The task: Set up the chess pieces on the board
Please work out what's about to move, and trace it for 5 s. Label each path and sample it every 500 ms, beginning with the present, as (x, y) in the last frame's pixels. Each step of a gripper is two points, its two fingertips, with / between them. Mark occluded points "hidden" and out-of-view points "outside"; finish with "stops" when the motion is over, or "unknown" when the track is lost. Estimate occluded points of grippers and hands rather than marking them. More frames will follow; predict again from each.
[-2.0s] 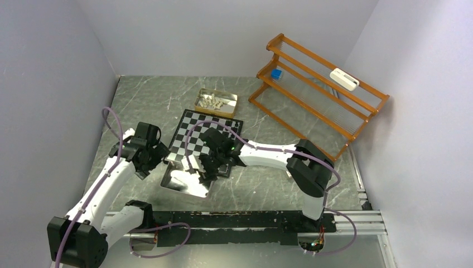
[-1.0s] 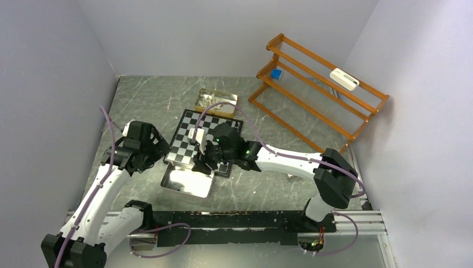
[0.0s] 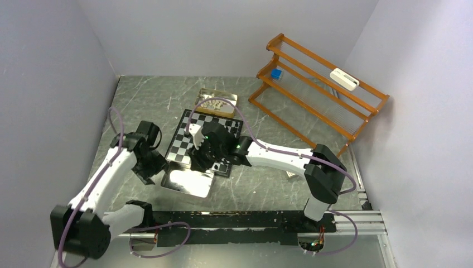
silver metal tin: (188, 181) (188, 181) (188, 181) (188, 181) (188, 179) (188, 173) (188, 168) (189, 167) (189, 167) (190, 170) (192, 174)
chessboard: (205, 143) (205, 143) (205, 143) (205, 143) (205, 138) (205, 132) stops
gold tin of white chess pieces: (217, 103) (217, 103) (217, 103) (217, 103) (217, 99) (217, 94) stops
robot's left gripper: (155, 183)/(167, 173) (157, 177)/(169, 168) (159, 182)/(172, 173) (161, 186)/(171, 180) (164, 187)/(168, 184) (164, 185)/(165, 185) (164, 179)/(165, 179) (163, 175)/(164, 175) (163, 175)/(164, 175) (164, 176)/(165, 176) (165, 179)/(166, 179)
robot's right gripper: (191, 169)/(195, 163) (198, 173)/(202, 167) (198, 179)/(200, 172) (199, 176)/(201, 170) (200, 175)/(203, 170) (200, 174)/(202, 168) (201, 164)/(205, 158) (203, 159)/(209, 150) (200, 161)/(201, 151) (191, 175)/(187, 168) (185, 189)/(178, 181)

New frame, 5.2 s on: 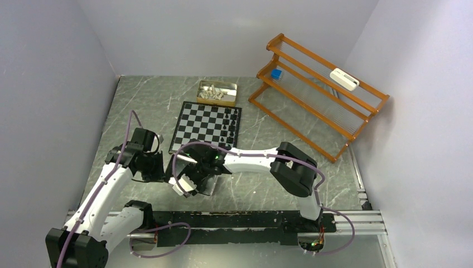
robot's left gripper: (165, 180)/(166, 180) (165, 182)/(166, 181) (164, 181)/(165, 181) (165, 181)/(165, 181) (167, 181)/(168, 181) (169, 187)/(170, 187) (166, 179)/(175, 176) (192, 147)/(199, 143) (210, 158)/(216, 154) (212, 163)/(218, 159) (216, 164)/(221, 161)
robot's right gripper: (185, 189)/(178, 183) (180, 194)/(178, 193) (187, 192)/(186, 191) (190, 184)/(189, 183) (195, 174)/(195, 173) (208, 164)/(208, 163) (216, 160)/(216, 159) (217, 165)/(217, 164) stops

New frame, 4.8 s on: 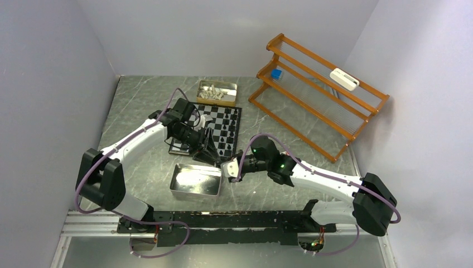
robot's left gripper: (215, 164)/(221, 160) (215, 165)/(221, 162) (216, 165)/(220, 162) (216, 165)/(220, 162) (218, 164)/(219, 163) (221, 154)/(222, 154) (233, 147)/(235, 148) (226, 148)/(228, 149) stops
robot's right gripper: (218, 166)/(218, 164) (219, 166)/(218, 165) (219, 166)/(219, 165) (219, 167)/(219, 166) (220, 169)/(219, 165) (226, 163)/(232, 146) (237, 143)/(258, 136) (244, 141)/(265, 141) (247, 140)/(267, 142) stops

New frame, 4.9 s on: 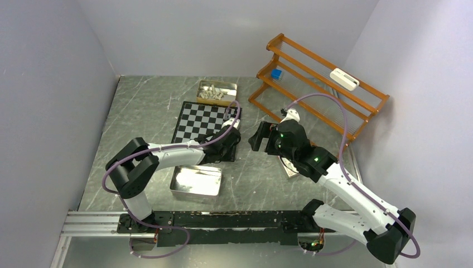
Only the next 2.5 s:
robot's left gripper: (228, 150)/(230, 150) (228, 150)/(230, 150) (226, 150)/(232, 152) (227, 143)/(241, 147) (212, 143)/(233, 144) (196, 158)/(216, 160)
robot's right gripper: (250, 139)/(270, 142) (250, 139)/(270, 142) (250, 138)/(271, 141) (252, 137)/(273, 140) (258, 142)/(279, 145) (260, 148)/(280, 150)

